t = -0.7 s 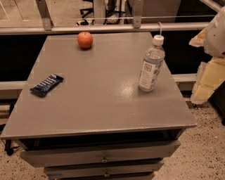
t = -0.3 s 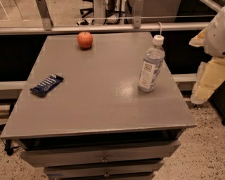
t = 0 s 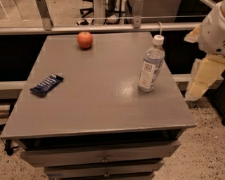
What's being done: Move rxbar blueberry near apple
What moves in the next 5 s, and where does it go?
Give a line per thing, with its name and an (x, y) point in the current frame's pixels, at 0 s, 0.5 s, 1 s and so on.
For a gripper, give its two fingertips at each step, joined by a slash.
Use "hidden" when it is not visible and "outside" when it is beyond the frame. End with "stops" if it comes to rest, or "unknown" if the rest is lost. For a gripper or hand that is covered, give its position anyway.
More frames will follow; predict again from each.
robot gripper with yellow fingers: (190, 98)/(186, 38) (171, 83)/(166, 20) (148, 79)/(145, 18) (121, 84)/(124, 30) (91, 90)/(103, 46) (91, 90)/(103, 46) (82, 89)/(95, 47) (68, 86)/(83, 47) (53, 87)/(71, 49) (40, 90)/(60, 54) (38, 94)/(58, 58)

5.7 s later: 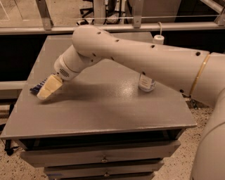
blue rxbar snack bar: (47, 85) (45, 85) (41, 84) (41, 86) (50, 82) (65, 73) (84, 59) (93, 51) (99, 46) (100, 45) (99, 51)
robot gripper with yellow fingers: (40, 97)/(58, 63) (44, 93)/(57, 67) (49, 85)/(54, 76) (51, 82)/(54, 77) (59, 75)/(61, 72) (73, 65)/(74, 62) (89, 51)/(91, 49) (97, 42)/(98, 40) (102, 36)/(103, 34) (102, 35)/(103, 33) (99, 40)/(104, 28)

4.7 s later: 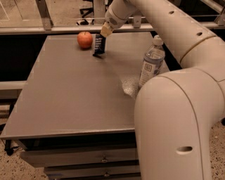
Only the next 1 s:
blue rxbar snack bar: (100, 45) (99, 51) (99, 51)
robot gripper with yellow fingers: (102, 35)/(103, 33) (98, 42)/(105, 27) (95, 46)/(105, 24)

